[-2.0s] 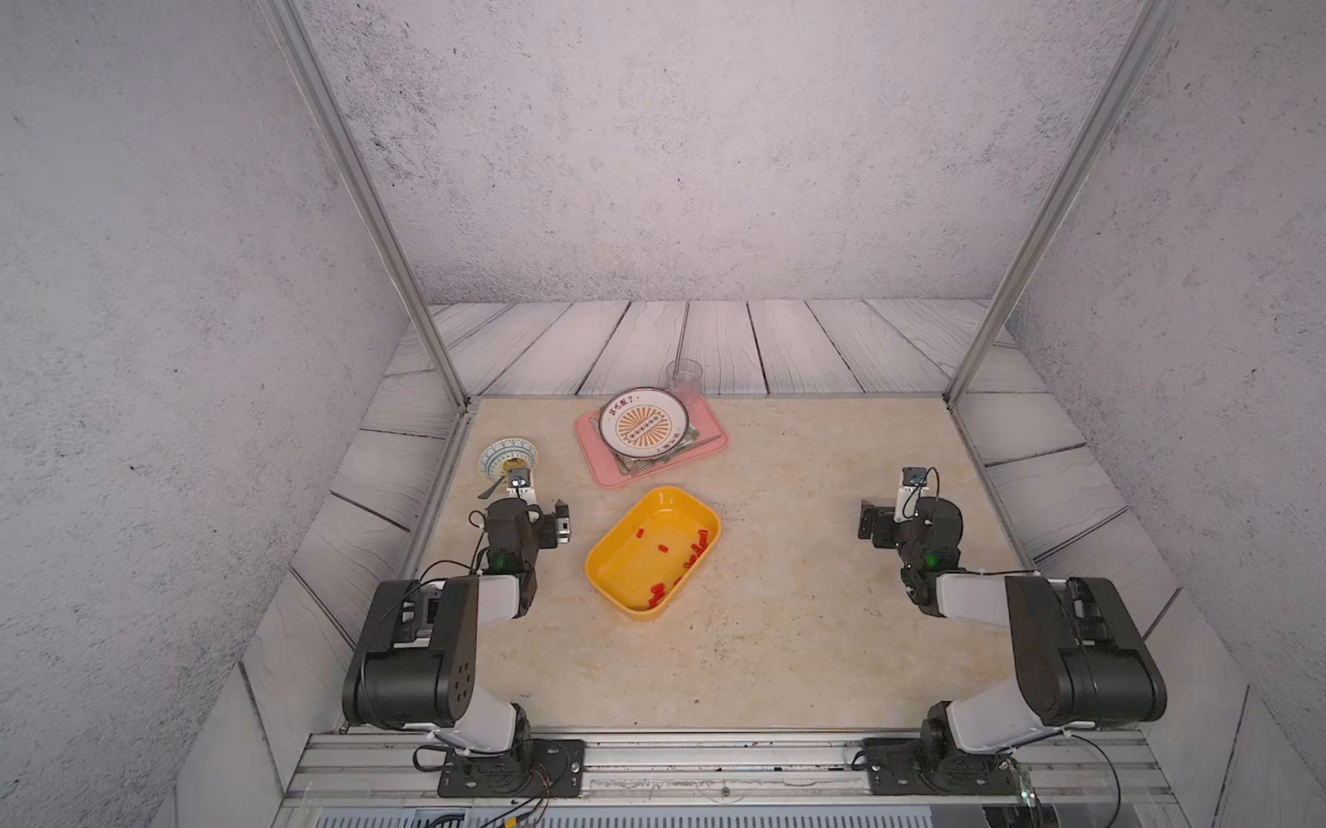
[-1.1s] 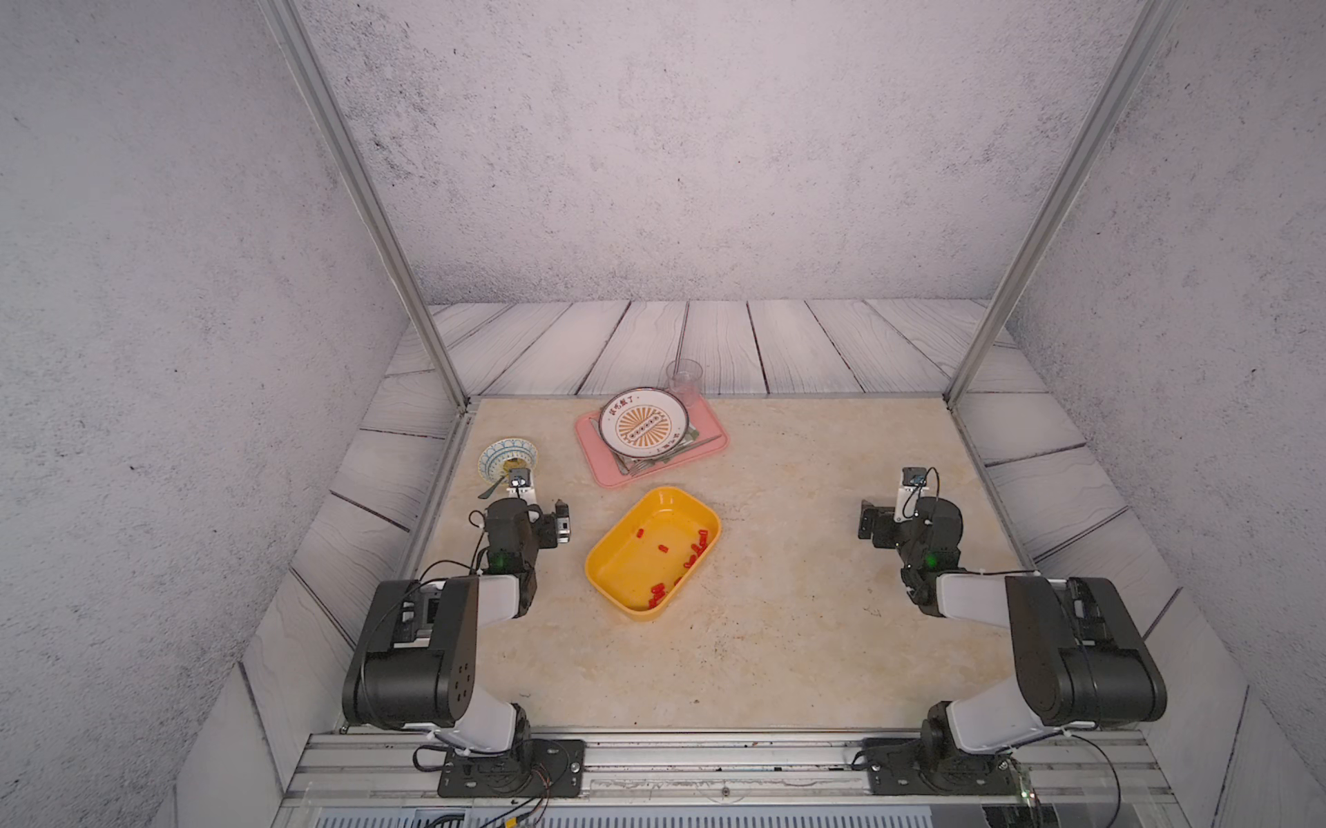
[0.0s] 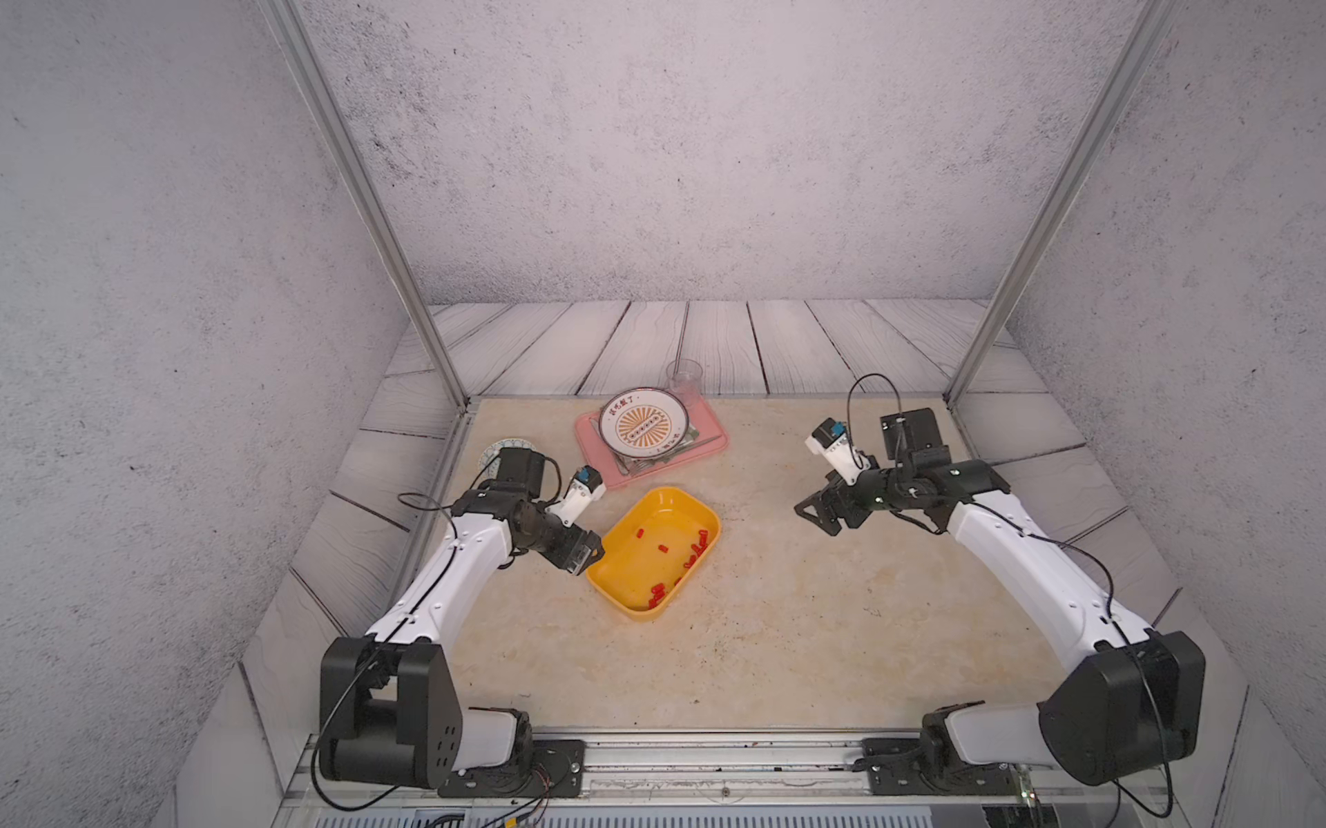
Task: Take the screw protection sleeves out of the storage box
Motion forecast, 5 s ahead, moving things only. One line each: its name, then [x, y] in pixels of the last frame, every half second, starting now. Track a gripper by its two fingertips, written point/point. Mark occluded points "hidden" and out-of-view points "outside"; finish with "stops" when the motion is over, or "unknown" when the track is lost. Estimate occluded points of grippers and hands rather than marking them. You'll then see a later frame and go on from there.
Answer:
yellow storage box: [653, 553] [653, 553] [663, 556] [673, 559] [673, 561] [669, 571] [671, 565] [675, 563] [682, 565] [706, 569] [706, 569]
red screw sleeve: [690, 559] [690, 559] [698, 569] [706, 580] [704, 586] [704, 582] [704, 582] [715, 573] [719, 569] [733, 563] [733, 563]
red screw sleeve: [640, 532] [640, 532] [644, 539] [649, 546] [649, 549] [646, 559] [658, 545] [669, 532] [669, 532] [671, 544] [669, 546]
red screw sleeve: [663, 549] [663, 549] [670, 546] [677, 544] [686, 534] [684, 544] [684, 535] [686, 524] [686, 522] [686, 530] hidden
robot's left gripper: [570, 532]/[600, 554] [608, 539]/[620, 547] [616, 552]/[621, 553] [626, 572]/[631, 573] [626, 569]/[629, 570] [619, 577]/[622, 578] [620, 572]/[624, 572] [630, 576]/[633, 576] [636, 581]/[652, 582] [658, 598]/[674, 596] [612, 565]/[637, 557]
robot's right gripper: [798, 509]/[829, 480] [778, 537]/[802, 504] [776, 546]/[799, 514] [737, 544]/[755, 512] [739, 551]/[756, 519] [741, 554]/[757, 522] [739, 555]/[755, 523] [722, 545]/[738, 514] [708, 557]/[719, 531] [719, 552]/[726, 530] [718, 570]/[727, 552]

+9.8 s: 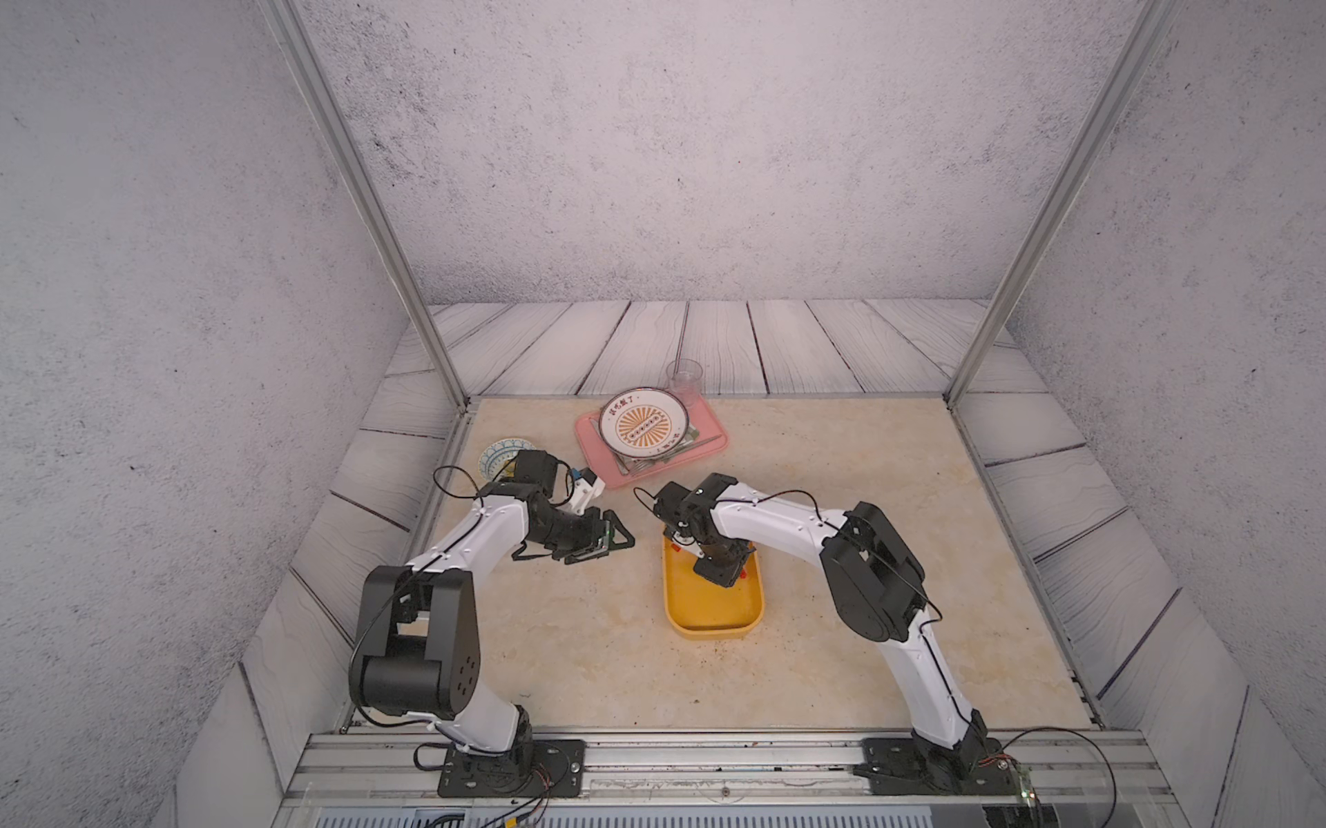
red screw sleeve: [740, 569] [738, 569] [736, 569] [733, 571] [729, 565] [756, 542] [773, 529] stops
robot's right gripper: [734, 570]/[736, 565] [739, 571]/[744, 560] [741, 575]/[746, 566] [743, 571]/[744, 569] [726, 564]/[726, 563] [763, 535]/[763, 534] [780, 530]/[781, 530] [777, 526]/[782, 521] [775, 530]/[783, 523] [730, 540]/[739, 529] [686, 538]/[695, 528]

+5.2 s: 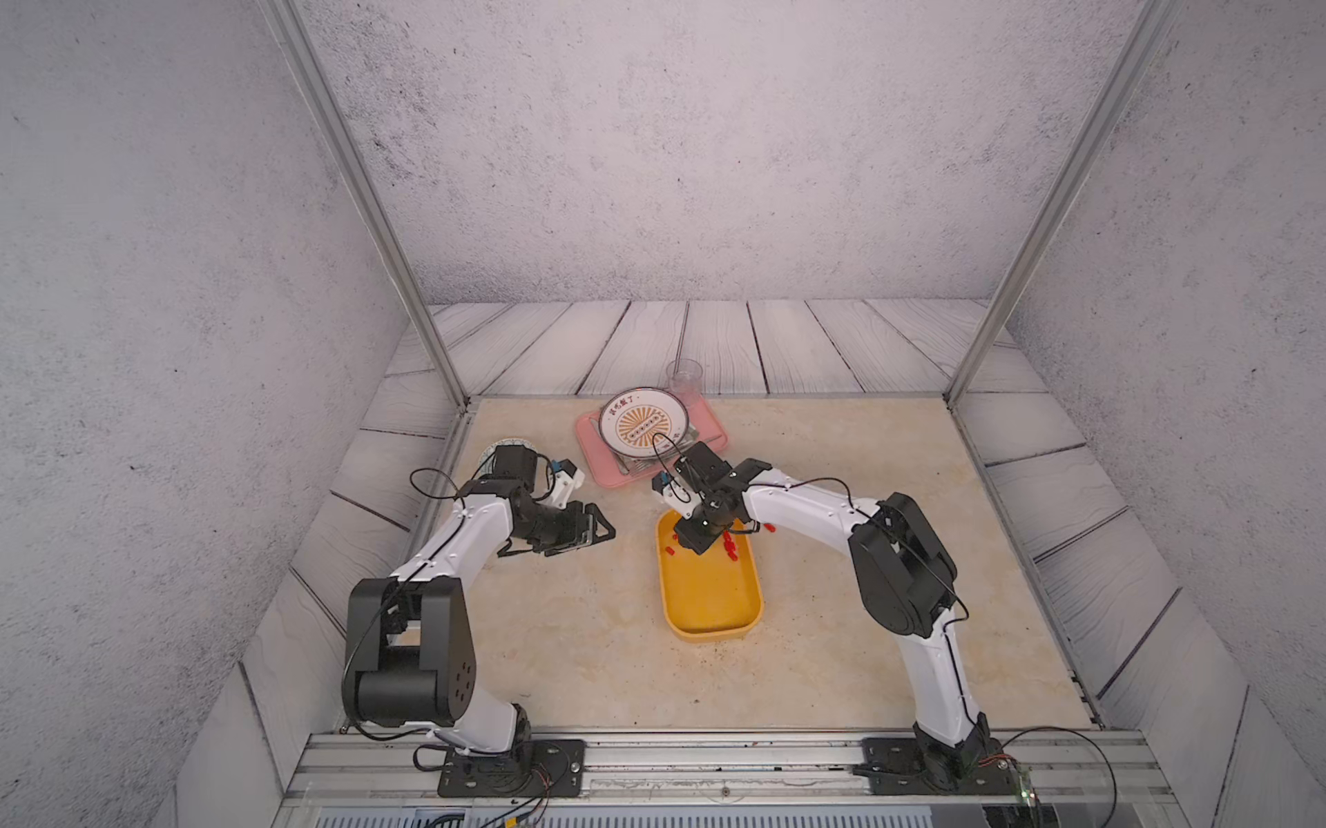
yellow storage box: [709, 569] [709, 569] [709, 569] [710, 570] [714, 573] [715, 573] [714, 573] [707, 572] [690, 573] [678, 570] [675, 569]
robot's left gripper: [585, 542]/[613, 534] [585, 541]/[612, 533] [585, 540]/[613, 533] [590, 548]/[616, 540] [595, 551]/[622, 543] [611, 554]/[637, 550] [651, 565]/[670, 567] [661, 555]/[671, 555] [649, 547]/[658, 548] [633, 546]/[642, 547] [635, 546]/[646, 546]
robot's right gripper: [681, 544]/[690, 535] [671, 547]/[678, 540] [668, 555]/[675, 548] [668, 551]/[670, 549] [675, 555]/[676, 554] [701, 547]/[702, 546] [765, 524]/[765, 523] [778, 537]/[779, 536] [775, 542]/[776, 541] stops

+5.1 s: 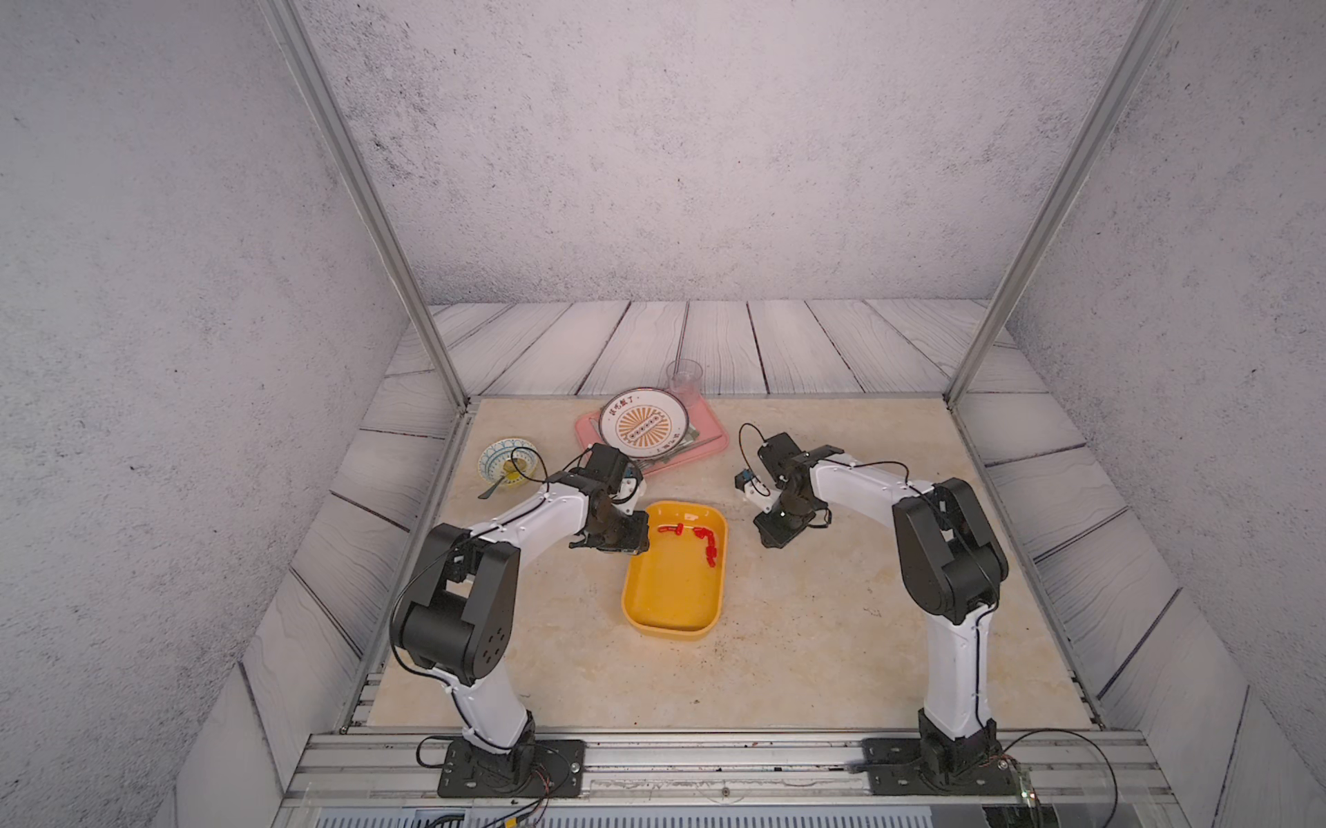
robot's left gripper: [636, 546]/[647, 546] [626, 531]/[647, 536] [665, 542]/[678, 551] [675, 539]/[686, 546] [678, 531]/[686, 536] [678, 524]/[686, 530] [680, 525]/[687, 530] [677, 525]/[681, 528] [695, 515]/[698, 517] [737, 519]/[741, 522] [754, 520]/[758, 523]
robot's right gripper: [766, 545]/[774, 538] [763, 530]/[776, 518] [786, 531]/[801, 520] [803, 526]/[819, 516] [804, 525]/[819, 515] [804, 525]/[819, 516] [804, 525]/[819, 516] [804, 526]/[819, 517] [811, 523]/[827, 514] [825, 514]/[843, 506] [845, 508]/[864, 502]

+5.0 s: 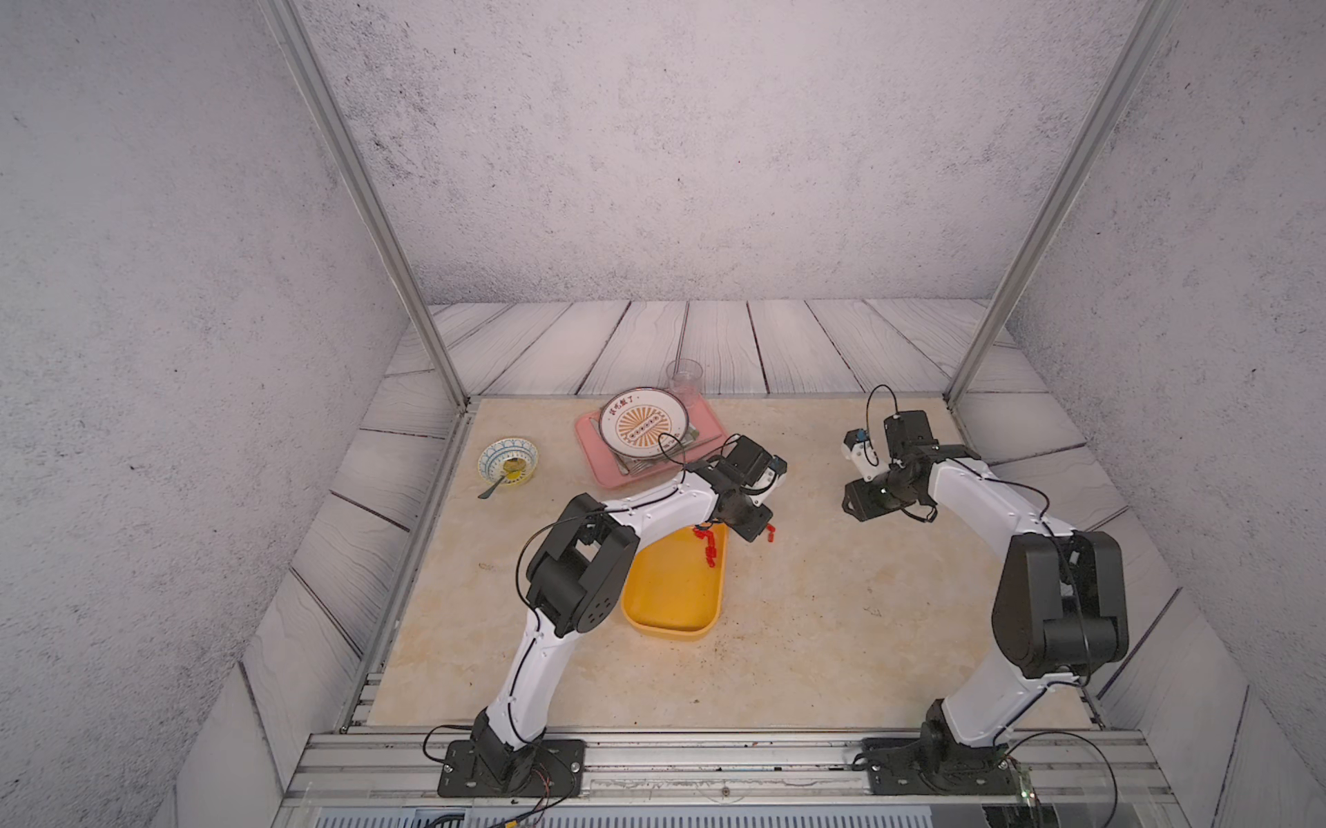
robot's left gripper: [754, 520]/[758, 523] [755, 519]/[763, 526] [753, 515]/[764, 525] [702, 517]/[714, 527] [671, 539]/[678, 549] [659, 537]/[665, 546] [654, 534]/[659, 543] [652, 529]/[657, 538] stops

